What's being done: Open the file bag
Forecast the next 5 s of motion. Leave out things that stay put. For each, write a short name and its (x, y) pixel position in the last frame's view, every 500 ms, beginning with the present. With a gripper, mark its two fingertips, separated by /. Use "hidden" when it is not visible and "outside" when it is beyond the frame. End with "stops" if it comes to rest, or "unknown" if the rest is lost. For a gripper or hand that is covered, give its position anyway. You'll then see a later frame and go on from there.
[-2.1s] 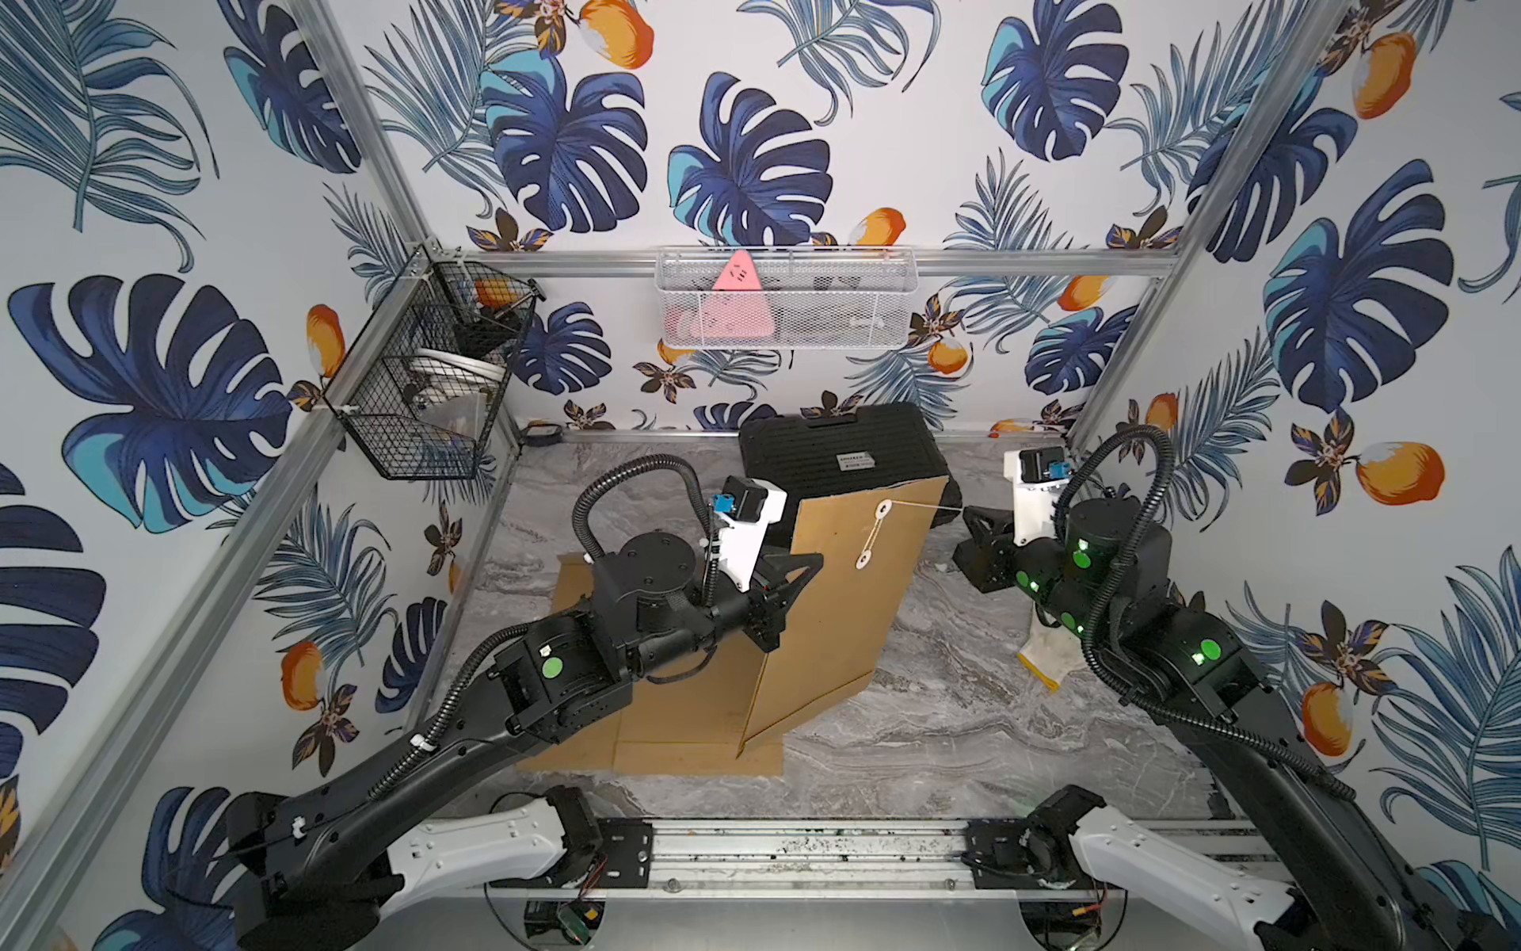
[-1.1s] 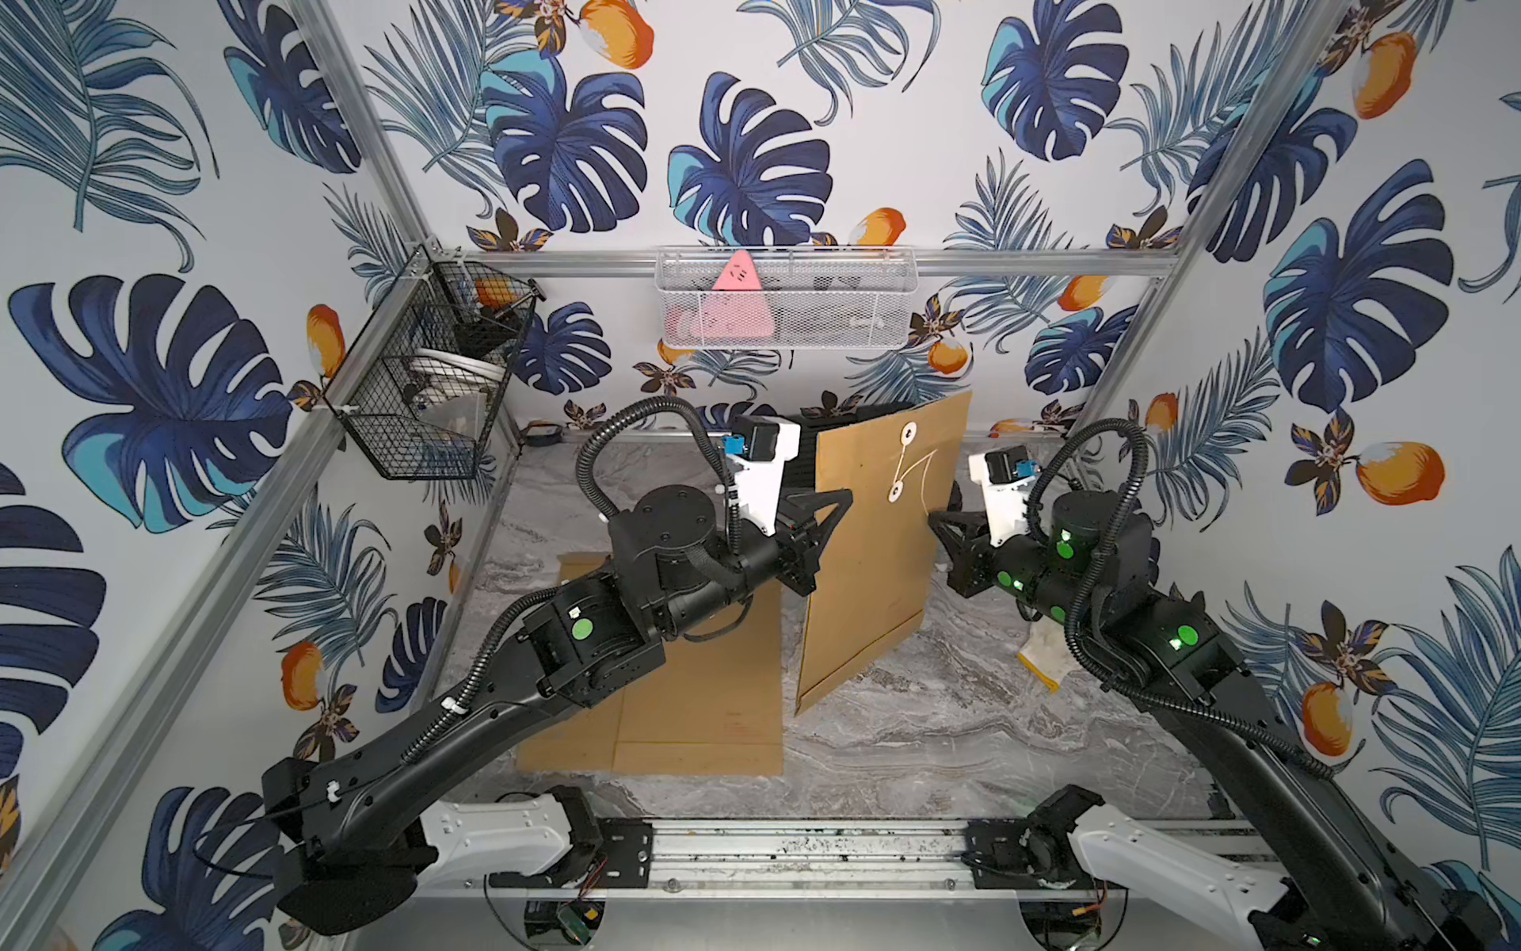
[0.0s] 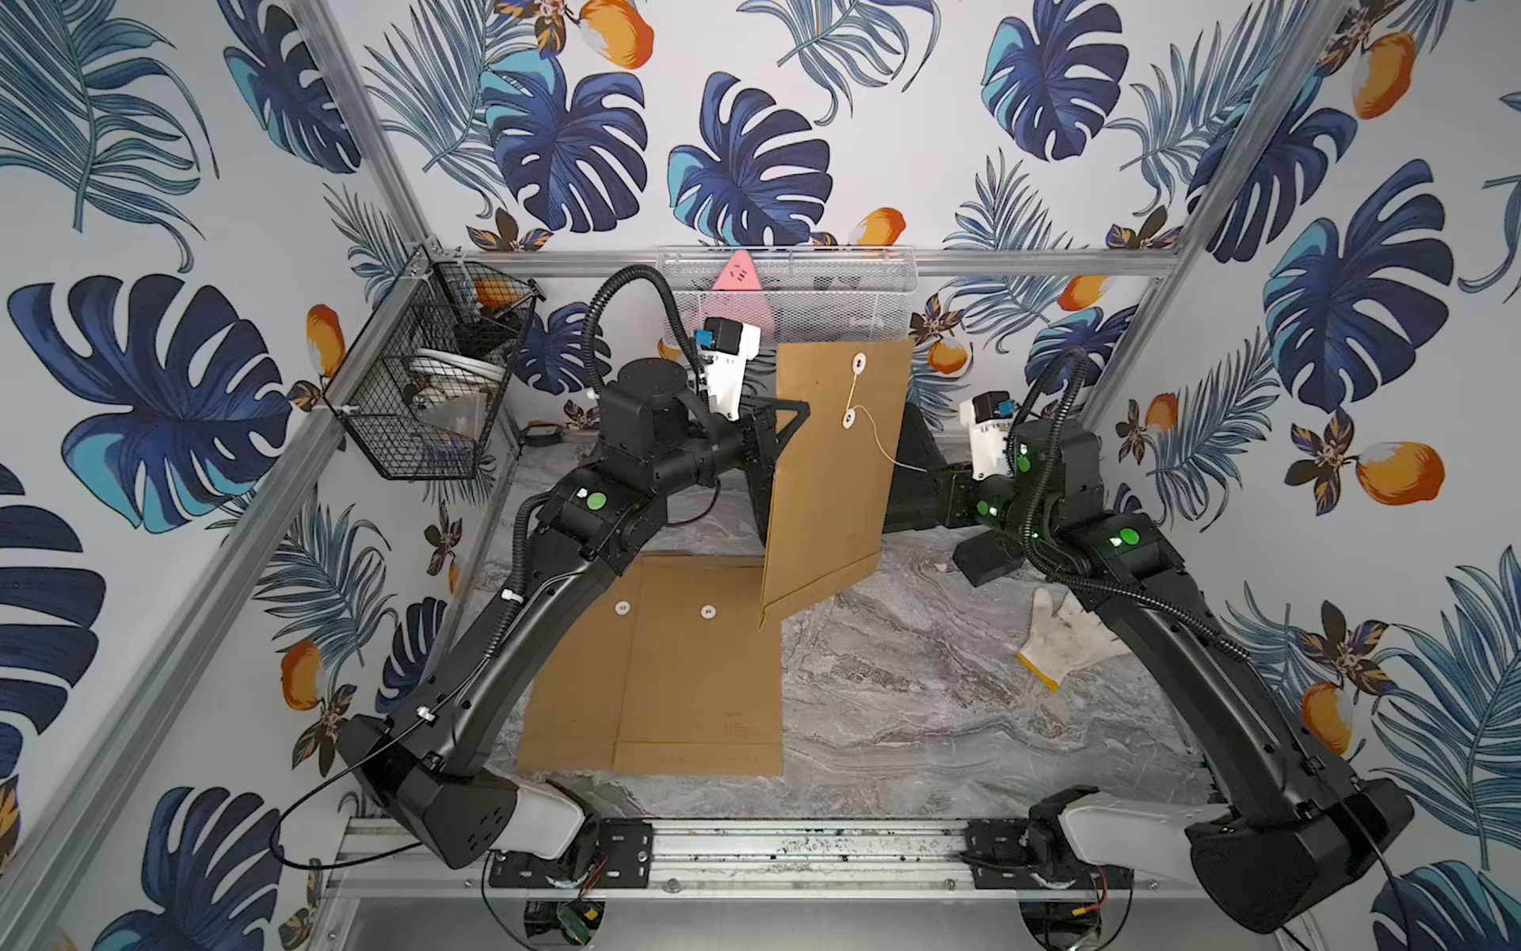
brown paper file bag: (832, 473) (829, 456) (827, 456) (806, 461) (789, 460) (784, 470) (773, 500) (762, 531) (765, 559) (787, 584) (812, 614)
robot's left gripper: (805, 407)/(807, 408) (791, 385)/(792, 385) (786, 387)/(788, 387) (766, 398)/(768, 398) (752, 398)/(755, 397) (751, 403)/(753, 402) (745, 421)/(747, 421) (738, 461)/(740, 462) (780, 502)/(782, 504) (800, 531)/(801, 534) (825, 560)/(826, 563)
robot's right gripper: (930, 473)/(932, 473) (925, 498)/(927, 498) (912, 525)/(913, 525) (874, 548)/(875, 548) (831, 567)/(832, 566) (809, 586)/(810, 586) (859, 533)/(860, 533) (958, 440)/(960, 440) (988, 352)/(990, 352) (945, 350)/(947, 350) (901, 350)/(902, 350)

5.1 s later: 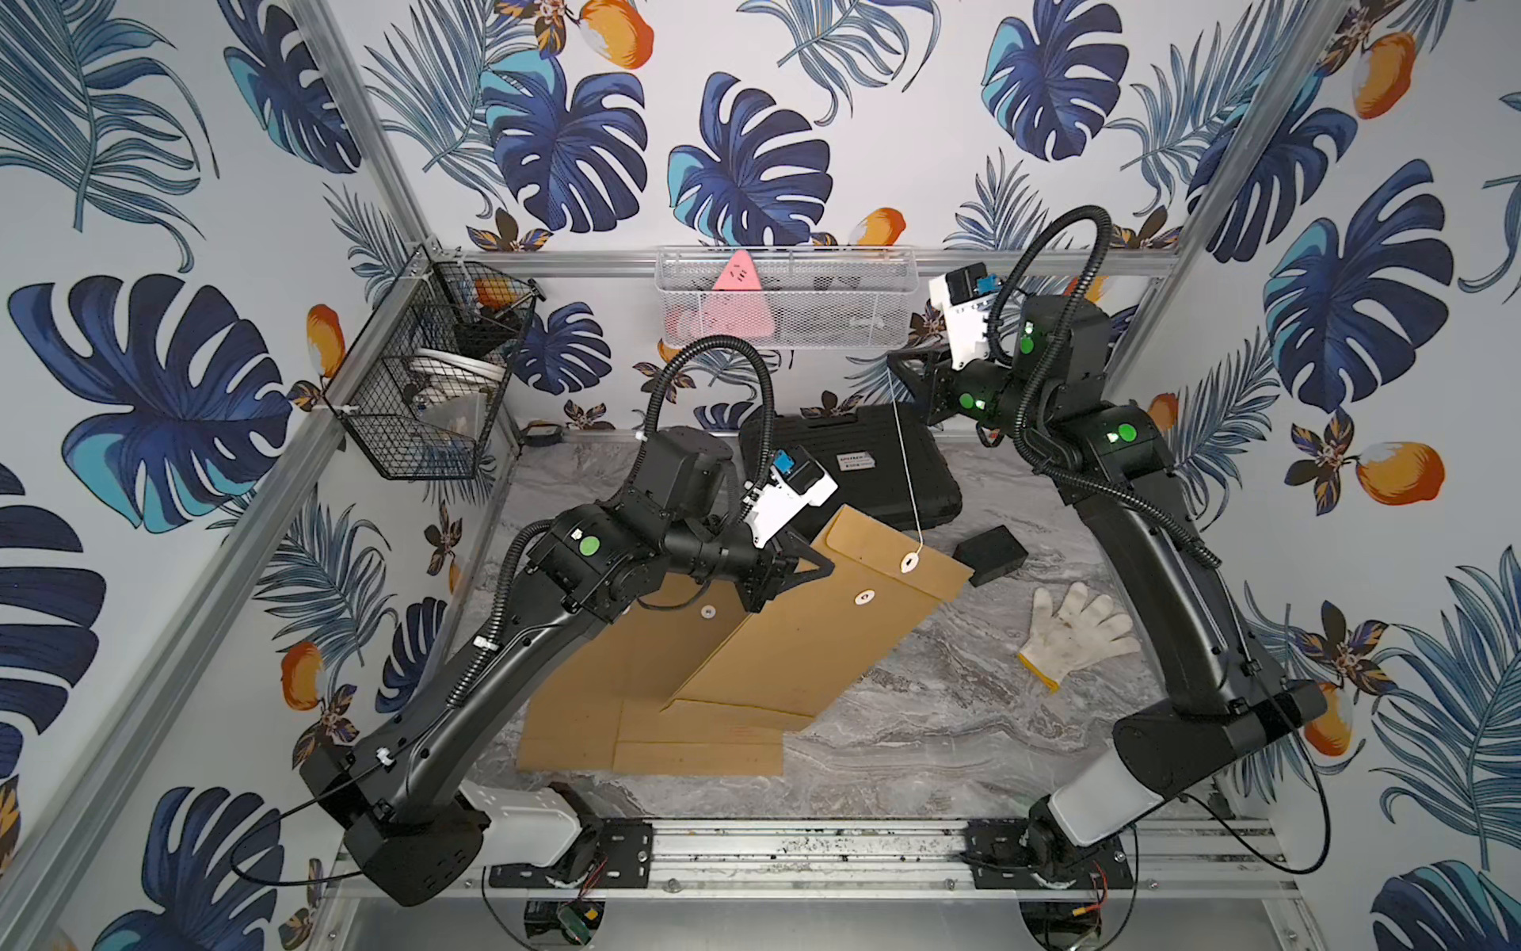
brown paper file bag: (818, 621) (844, 625) (848, 613) (848, 545) (857, 463) (863, 470) (854, 486) (849, 491) (853, 490) (859, 496) (878, 516)
robot's left gripper: (830, 567)/(832, 569) (840, 573)/(841, 575) (834, 574)/(835, 576) (812, 479)/(814, 480) (810, 406)/(810, 408) (798, 421)/(799, 423) (795, 437)/(796, 439) (795, 447)/(796, 450) (794, 446)/(794, 448) (790, 443)/(791, 445) (741, 506)/(770, 515)
robot's right gripper: (889, 358)/(890, 358) (849, 422)/(858, 419) (873, 402)/(925, 399) (1003, 420)/(1045, 447) (978, 423)/(994, 426) (977, 410)/(970, 392) (996, 387)/(978, 361) (968, 401)/(957, 387) (967, 409)/(957, 398) (965, 410)/(964, 409) (953, 436)/(953, 436)

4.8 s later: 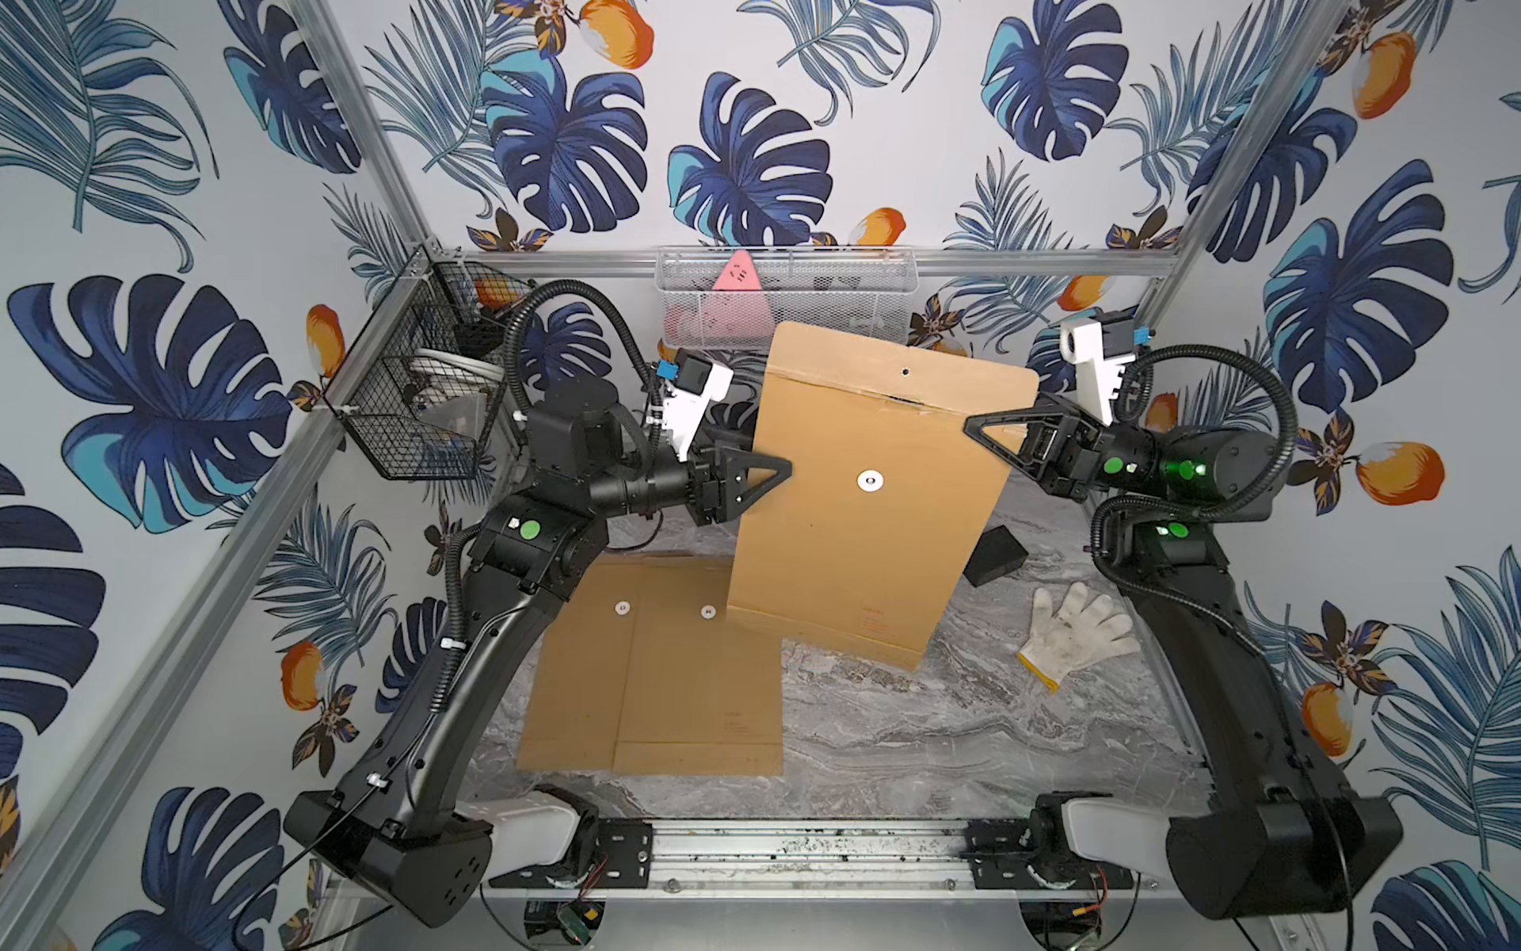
brown paper file bag: (870, 492) (888, 542) (882, 594) (866, 607) (810, 652) (806, 683) (811, 679) stops
robot's left gripper: (769, 448)/(789, 468) (715, 577)/(746, 577) (727, 589)/(737, 588) (732, 581)/(734, 580) (733, 572)/(735, 571) (734, 571)/(736, 570) (735, 571)/(738, 570) (735, 571)/(738, 570) (714, 552)/(740, 548) (628, 562)/(688, 551) (595, 591)/(657, 593)
robot's right gripper: (967, 423)/(967, 422) (929, 493)/(929, 492) (919, 529)/(919, 529) (903, 546)/(903, 545) (840, 589)/(841, 588) (873, 579)/(874, 579) (858, 572)/(859, 572) (848, 561)/(849, 561) (850, 550)/(894, 549) (913, 543)/(969, 548) (971, 573)/(1031, 582)

